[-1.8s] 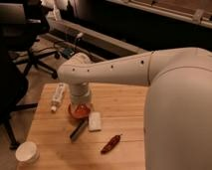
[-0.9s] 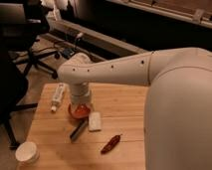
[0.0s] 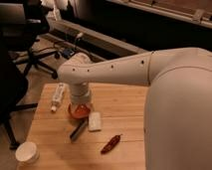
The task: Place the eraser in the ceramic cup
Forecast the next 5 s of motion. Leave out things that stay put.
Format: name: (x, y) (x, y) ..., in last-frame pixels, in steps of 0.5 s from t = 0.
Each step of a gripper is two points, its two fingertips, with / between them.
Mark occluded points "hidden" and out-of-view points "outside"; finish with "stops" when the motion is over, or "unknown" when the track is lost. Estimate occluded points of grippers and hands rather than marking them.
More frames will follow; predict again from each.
robot's right gripper: (74, 112)/(95, 109) (74, 112)/(95, 109) (74, 117)/(92, 107) (70, 125)/(83, 108) (70, 131)/(74, 112) (74, 129)/(73, 111) (74, 129)/(72, 111) (72, 133)/(58, 118) (78, 139)/(61, 127) (80, 142)/(64, 131) (80, 144)/(65, 132)

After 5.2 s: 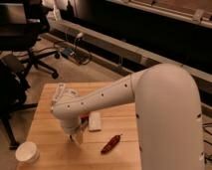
dark grey eraser: (79, 130) (79, 130) (79, 130) (79, 130) (79, 130) (79, 131) (75, 131) (62, 132) (49, 137) (40, 143) (31, 149)
robot's right gripper: (79, 145)/(64, 133) (78, 144)/(64, 133) (78, 143)/(64, 132) (80, 142)/(67, 131) (79, 141)/(69, 133) (77, 140)/(70, 134) (74, 139)/(68, 134) (56, 135)/(55, 134) (39, 147)/(37, 146) (28, 148)/(26, 147) (23, 154)/(21, 153)

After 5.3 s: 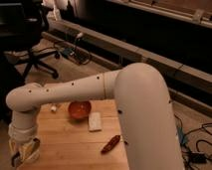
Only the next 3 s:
dark grey eraser: (26, 152) (15, 158) (13, 160) (15, 159) (17, 157) (28, 152) (27, 153)
robot's right gripper: (18, 161)/(16, 161) outside outside/(1, 168) (11, 168)/outside (23, 168)/outside (24, 167)/outside (28, 161)/outside

